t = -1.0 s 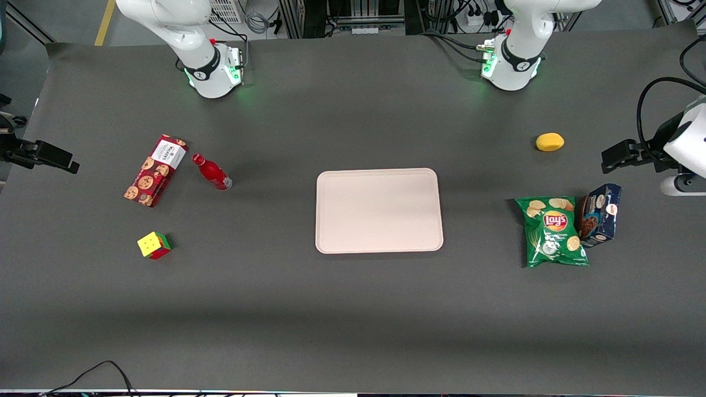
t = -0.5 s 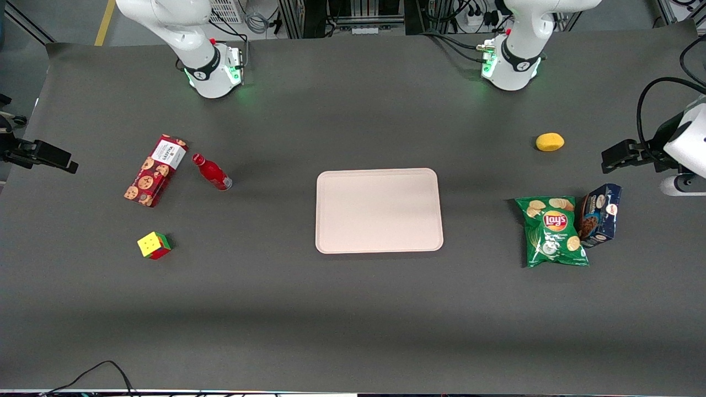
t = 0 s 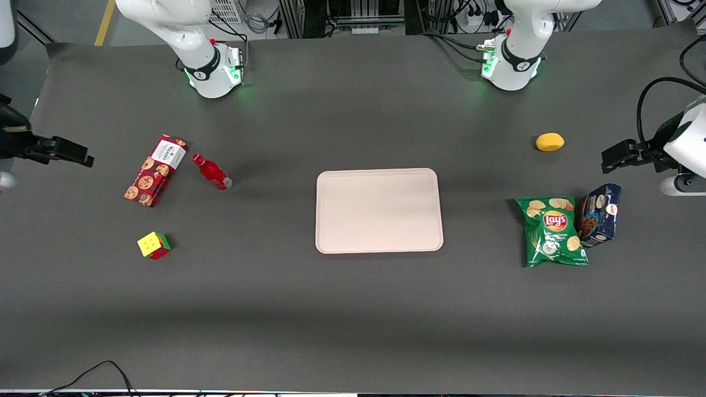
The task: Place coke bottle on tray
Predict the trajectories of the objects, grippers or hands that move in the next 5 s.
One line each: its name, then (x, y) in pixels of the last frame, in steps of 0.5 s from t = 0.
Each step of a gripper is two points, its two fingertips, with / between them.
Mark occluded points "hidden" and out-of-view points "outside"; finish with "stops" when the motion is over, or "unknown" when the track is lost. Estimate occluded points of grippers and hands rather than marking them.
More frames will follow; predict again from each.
gripper: (52, 161)/(92, 163) (126, 158)/(167, 153) (163, 174)/(199, 168) (175, 170)/(208, 164) (185, 171)/(215, 165) (184, 171)/(214, 164) (187, 172)/(216, 165) (197, 171)/(209, 168) (197, 171)/(209, 168) (177, 168)/(191, 164) (175, 159)/(191, 153)

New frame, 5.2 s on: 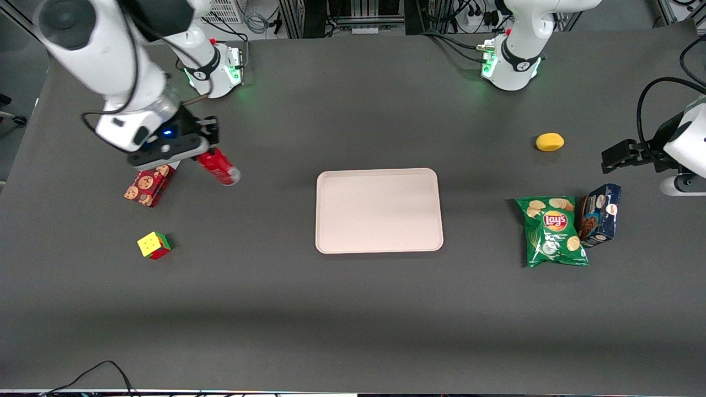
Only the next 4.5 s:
red coke bottle: (215, 163) (270, 179) (324, 195) (328, 200) (330, 205) stops
gripper: (198, 156)/(214, 151) (292, 144)/(308, 141) (317, 194)/(331, 192) (321, 201)/(334, 199) (322, 204)/(335, 202) (315, 208)/(337, 205) (311, 210)/(344, 206) (268, 191)/(308, 188) (194, 160)/(237, 162) (118, 152)/(159, 160)

